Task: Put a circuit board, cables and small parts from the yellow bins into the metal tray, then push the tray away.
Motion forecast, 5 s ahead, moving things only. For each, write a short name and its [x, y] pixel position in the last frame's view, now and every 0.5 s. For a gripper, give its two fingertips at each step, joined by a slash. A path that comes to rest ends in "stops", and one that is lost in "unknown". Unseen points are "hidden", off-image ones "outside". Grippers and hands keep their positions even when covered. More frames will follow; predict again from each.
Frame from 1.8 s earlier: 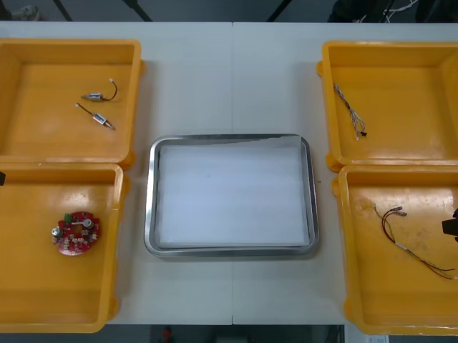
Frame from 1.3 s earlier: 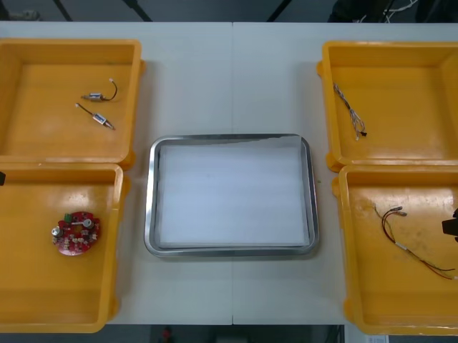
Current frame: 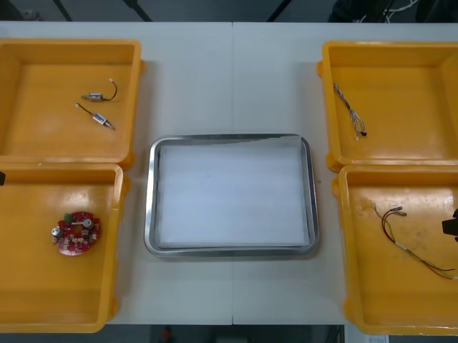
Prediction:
red circuit board: [76, 233] [76, 233] [76, 233] [76, 233] [76, 233] [76, 233] [76, 233] [77, 233] [75, 233] [73, 234] [62, 236]
robot's left gripper: [2, 181]/outside [2, 181]/outside [5, 190]/outside [8, 187]/outside [33, 198]/[7, 200] [49, 217]/[25, 218] [63, 224]/[41, 225] [67, 230]/[44, 230] [67, 229]/[45, 229] [60, 230]/[53, 230] [57, 233]/[49, 233]
robot's right gripper: [444, 228]/outside [444, 228]/outside [444, 228]/outside [444, 228]/outside [445, 236]/outside [440, 264]/outside [428, 258]/[451, 248] [417, 258]/[437, 246] [404, 254]/[423, 241] [398, 256]/[416, 242] [397, 257]/[414, 244]

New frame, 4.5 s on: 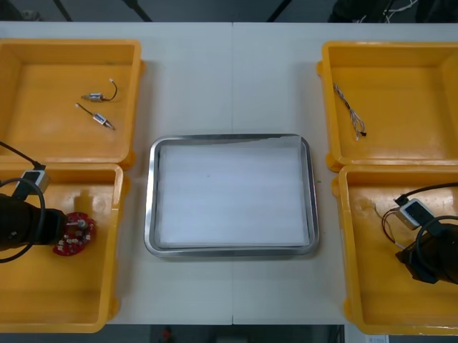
red circuit board: [73, 234] [62, 236] [53, 222] [74, 204] [117, 197] [150, 201] [165, 208] [180, 215] [184, 217] stops
red, black and yellow cable: [411, 244] [410, 245] [412, 246] [432, 244] [452, 232] [455, 210] [453, 200] [451, 190] stops
robot's left gripper: [60, 230]/[53, 230] [57, 233]/[49, 233] [37, 218]/[28, 218] [54, 191]/[45, 191] [105, 191]/[96, 191] [149, 199]/[141, 199] [171, 208]/[164, 208] [182, 212]/[159, 211] [180, 211]/[156, 210] [157, 176]/[131, 178] [108, 131]/[81, 140]
robot's right gripper: [398, 256]/[416, 242] [397, 257]/[414, 244] [405, 251]/[405, 251] [428, 251]/[428, 251] outside outside outside outside stops

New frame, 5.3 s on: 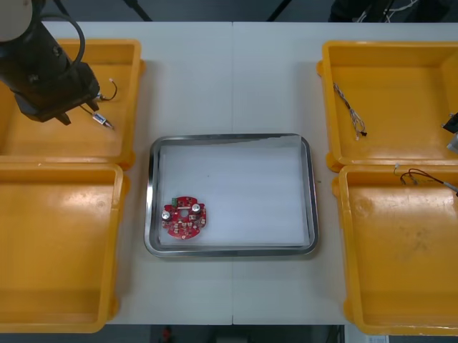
red, black and yellow cable: [450, 187] [440, 184] [388, 175] [325, 178] [287, 187] [257, 197] [253, 208] stops
small silver part with curved wire: [99, 94] [99, 94] [99, 94] [99, 94] [99, 94] [99, 94] [98, 95] [97, 92] [100, 85] [120, 98] [160, 138]
robot's left gripper: [95, 109]/[70, 122] [82, 80]/[62, 95] [96, 72]/[80, 88] [98, 76]/[84, 92] [99, 86]/[86, 101] [102, 88]/[90, 103] [99, 94]/[95, 99] [97, 90]/[93, 95] [92, 66]/[86, 72] [122, 86]/[114, 91] [163, 134]/[155, 135]
robot's right gripper: outside [456, 193]/[457, 193] [392, 180]/[392, 180] [319, 179]/[319, 179] [270, 182]/[270, 182] [256, 199]/[256, 199] [255, 218]/[256, 212] [269, 223]/[271, 199] [283, 179]/[290, 152] [369, 158]/[386, 134] [439, 149]/outside

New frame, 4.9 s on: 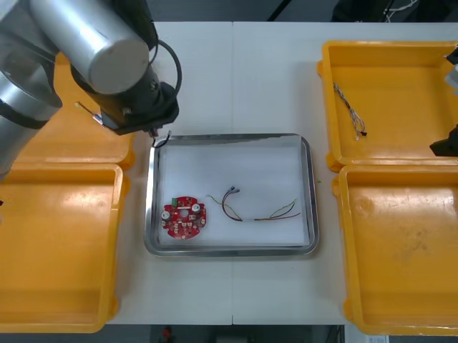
small silver part with curved wire: [156, 133] [175, 159] [179, 173] [182, 177] stops
grey bundled cable: [351, 112] [351, 112] [351, 112] [351, 112] [351, 112] [351, 112] [351, 112] [353, 113] [356, 116] [352, 117] [335, 110]
robot's left gripper: [158, 126]/[150, 128] [177, 151]/[170, 152] [186, 166]/[179, 167] [193, 164]/[171, 166] [190, 164]/[168, 165] [164, 135]/[139, 142] [124, 98]/[100, 111] [108, 97]/[85, 108] [101, 104]/[81, 116] [103, 114]/[87, 127] [109, 117]/[97, 127]
robot's right gripper: [433, 150]/[456, 132] [445, 145]/outside [428, 112]/[452, 99] [407, 110]/[430, 101] [372, 106]/[393, 99] [359, 104]/[379, 98] [350, 110]/[369, 105] [345, 112]/[364, 108] [354, 114]/[354, 114] [368, 110]/[368, 110] [378, 69]/[378, 69]

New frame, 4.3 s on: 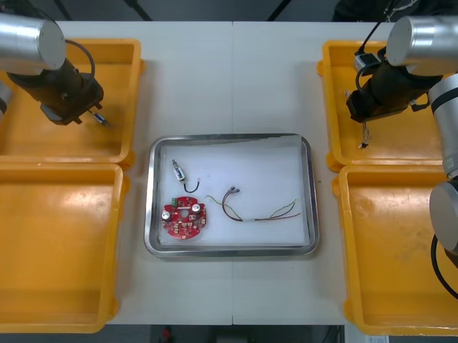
small silver part with straight wire: [97, 117] [97, 114] [97, 111] [97, 107] [93, 101] [91, 97] [89, 96] [88, 95] [96, 92] [123, 104] [161, 125]
grey bundled cable: [359, 119] [342, 113] [324, 107] [305, 108] [278, 138] [258, 162] [252, 171] stops
robot's left gripper: [99, 107]/[81, 120] [110, 116]/[93, 129] [108, 117]/[102, 121] [104, 106]/[97, 110] [100, 100]/[92, 104] [99, 100]/[91, 103] [97, 99]/[89, 103] [95, 98]/[87, 102] [103, 95]/[95, 98] [130, 105]/[122, 107] [167, 126]/[159, 129]
robot's right gripper: [360, 118]/[360, 118] [386, 87]/[386, 87] [359, 69]/[359, 68] [304, 117]/[304, 116] [285, 146]/[285, 146] [259, 158]/[259, 158] [248, 175]/[248, 168] [251, 182]/[252, 160] [278, 167]/[281, 142] [294, 133]/[317, 119] [353, 139]/[380, 133]

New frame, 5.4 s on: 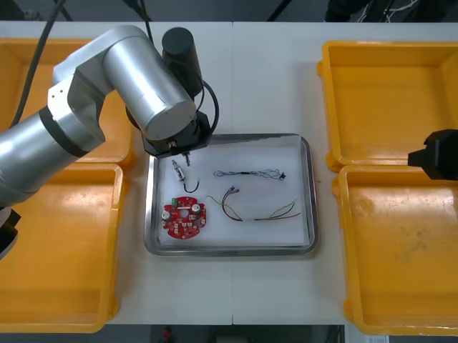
small silver part with straight wire: [185, 147] [188, 157] [190, 164] stops
robot's left gripper: [190, 147]/[182, 149] [195, 163]/[188, 165] [210, 161]/[188, 165] [202, 158]/[180, 162] [162, 137]/[136, 138] [86, 120]/[58, 123] [28, 152]/outside [8, 188]/outside [5, 196]/outside [3, 194]/outside [1, 193]/outside
robot's right gripper: [409, 161]/[437, 164] [446, 196]/outside [454, 209]/outside [454, 209]/outside [448, 214]/outside [385, 216]/[411, 209] [323, 225]/[344, 207] [265, 235]/[275, 209] [229, 251]/[233, 225] [229, 264]/[231, 239] [229, 267]/[230, 241]

